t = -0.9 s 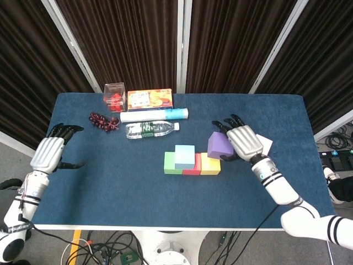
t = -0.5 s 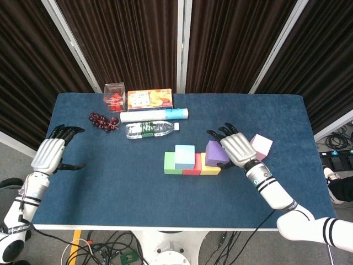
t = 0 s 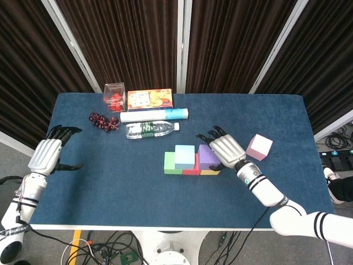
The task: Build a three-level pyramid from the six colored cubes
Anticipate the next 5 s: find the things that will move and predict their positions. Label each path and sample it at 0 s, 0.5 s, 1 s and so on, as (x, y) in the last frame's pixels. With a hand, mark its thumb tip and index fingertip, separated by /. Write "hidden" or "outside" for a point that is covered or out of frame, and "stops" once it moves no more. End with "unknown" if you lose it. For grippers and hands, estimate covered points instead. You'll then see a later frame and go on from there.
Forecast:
left robot hand: (83, 165)/(82, 130) (83, 165)/(81, 130) (82, 165)/(80, 131) (81, 166)/(79, 131) (82, 165)/(79, 131) (81, 165)/(79, 130) (79, 165)/(77, 130) (82, 166)/(79, 130) (81, 166)/(78, 130) (79, 166)/(76, 131) (77, 166)/(73, 130)
right robot hand: (210, 167)/(196, 136) (207, 168)/(192, 136) (205, 167)/(191, 136) (205, 168)/(190, 136) (204, 168)/(190, 137) (207, 167)/(194, 136) (232, 161)/(226, 124) (271, 161)/(262, 126) (269, 161)/(260, 126) (260, 159)/(259, 126) (255, 153)/(257, 122)

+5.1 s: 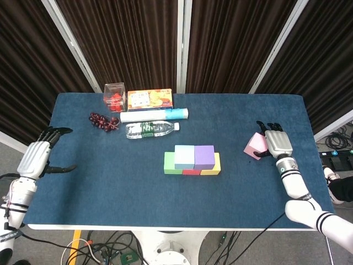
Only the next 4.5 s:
pink cube: (257, 146) (248, 142) (224, 146) (200, 150) (200, 149) (200, 149) (198, 150) stops
right robot hand: (254, 152)/(256, 121) (247, 151)/(243, 116) (226, 157)/(210, 120) (201, 160)/(181, 126) (200, 159)/(182, 124) (199, 160)/(183, 125) (197, 161)/(181, 127) (197, 161)/(180, 128) (199, 162)/(182, 128) (202, 163)/(185, 126)

